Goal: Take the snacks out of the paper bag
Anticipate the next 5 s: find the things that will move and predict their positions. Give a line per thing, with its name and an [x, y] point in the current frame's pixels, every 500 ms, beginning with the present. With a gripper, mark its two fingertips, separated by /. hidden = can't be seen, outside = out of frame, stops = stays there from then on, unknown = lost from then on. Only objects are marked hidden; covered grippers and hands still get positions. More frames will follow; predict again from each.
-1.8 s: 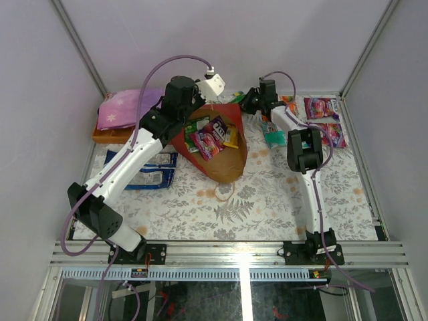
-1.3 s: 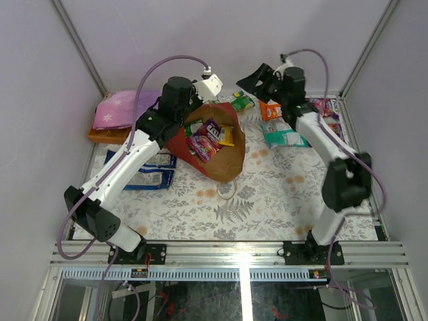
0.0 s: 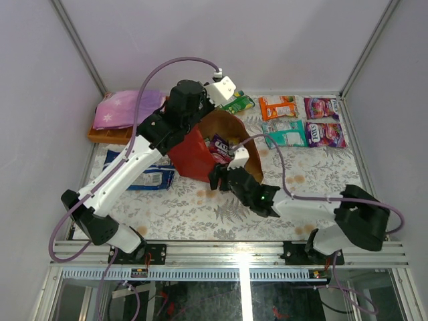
red paper bag: [215, 147] [213, 151] [216, 152] [218, 153] [220, 154] [221, 153] [221, 152] [221, 152] stops
yellow snack packet: [233, 144] [234, 148] [234, 148] [234, 147] [234, 145] [233, 142] [233, 141] [232, 141] [230, 139] [236, 143] [270, 163]
robot's left gripper: [203, 98]/[203, 98] [204, 99]/[204, 99] [210, 103]/[210, 103] [215, 107]/[215, 107] [216, 110]/[216, 110] [216, 110]/[216, 110] [216, 110]/[216, 110] [219, 112]/[219, 112] stops
robot's right gripper: [208, 174]/[223, 171] [223, 158]/[238, 157] [222, 155]/[225, 165] [247, 154]/[248, 165] [240, 152]/[241, 164] [239, 150]/[239, 150] [241, 152]/[247, 159] [230, 152]/[235, 168] [231, 138]/[233, 147] [234, 135]/[234, 135] [283, 167]/[283, 167]

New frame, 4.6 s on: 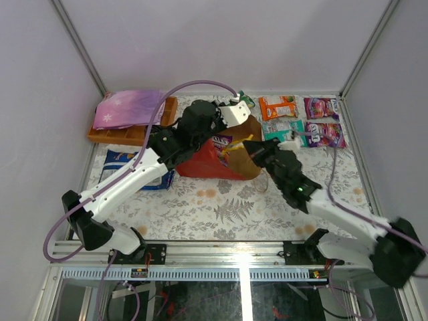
red paper bag: [221, 148] [222, 148] [223, 149] [223, 149] [223, 149] [223, 149] [223, 147] [218, 144] [211, 139] [211, 138] [214, 139]
yellow snack packet: [238, 144] [281, 170] [292, 175] [296, 176] [291, 166] hidden [288, 163] [288, 163] hidden hidden hidden
robot's left gripper: [217, 113]/[217, 113] [218, 114]/[218, 114] [221, 116]/[221, 116] [221, 116]/[221, 116] [223, 118]/[223, 118] [223, 119]/[223, 119] [231, 139]/[231, 139] [235, 144]/[235, 144] [235, 141]/[235, 141] [226, 134]/[226, 134] [206, 119]/[206, 119]
robot's right gripper: [245, 141]/[245, 141] [287, 169]/[287, 169] [287, 176]/[287, 176] [302, 180]/[302, 180] [295, 179]/[295, 179] [270, 145]/[278, 163] [228, 155]/[238, 164] [218, 154]/[229, 166] [213, 150]/[215, 154] [217, 146]/[217, 146] [240, 151]/[240, 151]

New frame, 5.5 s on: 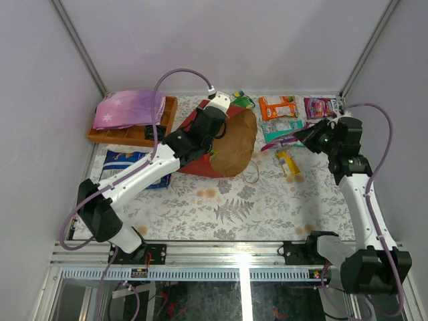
red paper bag: [218, 140] [218, 142] [218, 145] [218, 145] [218, 145] [218, 145] [215, 145] [212, 144] stops
purple Fox's candy packet: [286, 138] [305, 153] [324, 168] [332, 169] [336, 165] stops
green snack packet: [206, 150] [205, 152] [205, 153] [205, 154] [205, 154] [205, 154] [204, 154] [203, 154] hidden hidden [213, 160]
robot's left gripper: [204, 124]/[204, 124] [207, 132]/[207, 132] [206, 137]/[206, 137] [207, 139]/[207, 139] [208, 140]/[208, 140] [208, 140]/[208, 140] [209, 140]/[209, 140] [209, 138]/[209, 138] [213, 135]/[213, 135] stops
robot's right gripper: [295, 133]/[295, 133] [338, 141]/[338, 141] [331, 183]/[331, 183] [330, 187]/[330, 187] [332, 181]/[332, 181] [336, 162]/[331, 182] [283, 123]/[292, 140] [224, 153]/[235, 161] [207, 156]/[217, 167] [196, 151]/[201, 161] [205, 161]/[205, 161]

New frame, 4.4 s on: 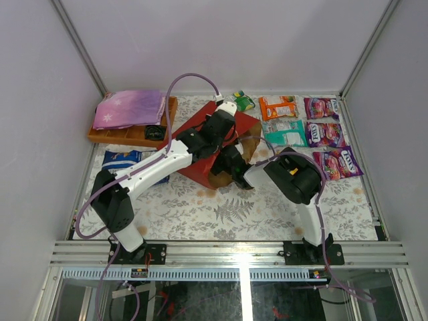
red paper bag: [210, 144] [211, 143] [212, 136] [210, 120] [209, 112] [201, 106] [192, 104] [193, 103] [188, 103] [192, 103] [191, 103]
green snack packet: hidden hidden [228, 155] [276, 136] [286, 122] [270, 121] [258, 135] [254, 142] [249, 148] stops
robot's left gripper: [215, 136]/[215, 136] [215, 136]/[215, 136] [207, 113]/[207, 113] [200, 73]/[200, 73] [185, 76]/[185, 76] [161, 93]/[161, 93] [152, 90]/[155, 88] [104, 96]/[121, 80] [93, 153]/[99, 133] [103, 149]/[106, 133] [114, 142]/[118, 129]
robot's right gripper: [197, 150]/[204, 163] [201, 159]/[201, 160] [228, 149]/[228, 149] [282, 138]/[282, 138] [310, 114]/[310, 114] [276, 133]/[277, 133] [260, 136]/[260, 136] [261, 137]/[261, 137] [255, 149]/[255, 150] [256, 148]/[256, 148] [259, 148]/[259, 148]

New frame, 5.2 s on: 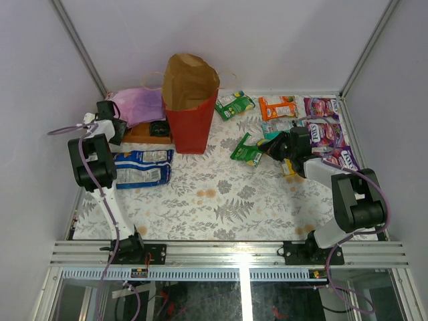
red paper bag: [191, 103] [201, 104] [206, 105] [190, 104] stops
green snack packet: [249, 150] [249, 150] [249, 150] [249, 150] [247, 150] [244, 147] [241, 140] [237, 131] [237, 132] [240, 136] [242, 140]
wooden tray: [138, 117] [141, 116] [139, 119] [134, 124] [129, 125] [128, 122] stops
folded purple cloth: [134, 107] [139, 110] [137, 115] [132, 119] [128, 119] [127, 116] [126, 114] stops
robot's left gripper: [122, 140]/[124, 130] [125, 139]/[125, 139] [125, 144]/[125, 144] [122, 151]/[122, 151] [120, 150]/[120, 150] [119, 143]/[119, 143] [115, 147]/[115, 146] [110, 138]/[114, 118] [101, 114]/[114, 96] [140, 75]/[157, 65] [135, 78]/[153, 68]
robot's right gripper: [260, 148]/[260, 148] [262, 149]/[262, 149] [262, 149]/[262, 149] [261, 149]/[261, 149] [261, 150]/[261, 150] [258, 147]/[258, 147] [256, 141]/[256, 141] [242, 124]/[242, 124] [247, 138]/[248, 138] [244, 120]/[258, 123] [251, 101]/[263, 105]

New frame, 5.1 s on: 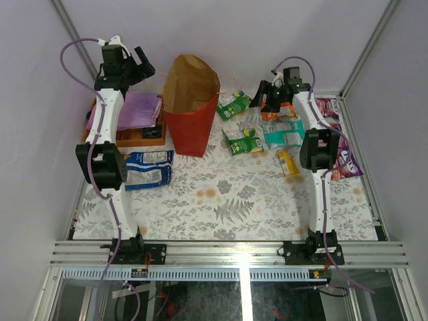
green snack packet: [235, 105] [235, 105] [235, 105] [234, 105] [234, 112] [235, 114] [237, 115] [240, 115] [242, 113] stops
robot's left gripper: [136, 78]/[153, 69] [147, 77]/[147, 77] [136, 66]/[136, 66] [125, 77]/[144, 66] [144, 86]/[153, 80] [140, 91]/[147, 85] [132, 92]/[143, 79] [138, 81]/[147, 71] [148, 79]/[152, 76] [147, 81]/[147, 81] [133, 79]/[133, 79]
robot's right gripper: [249, 106]/[260, 110] [248, 100]/[257, 106] [247, 101]/[255, 106] [247, 104]/[247, 104] [249, 114]/[249, 114] [250, 113]/[250, 113] [252, 117]/[252, 117] [257, 117]/[257, 117] [256, 116]/[256, 116] [257, 112]/[257, 112] [254, 109]/[260, 122]

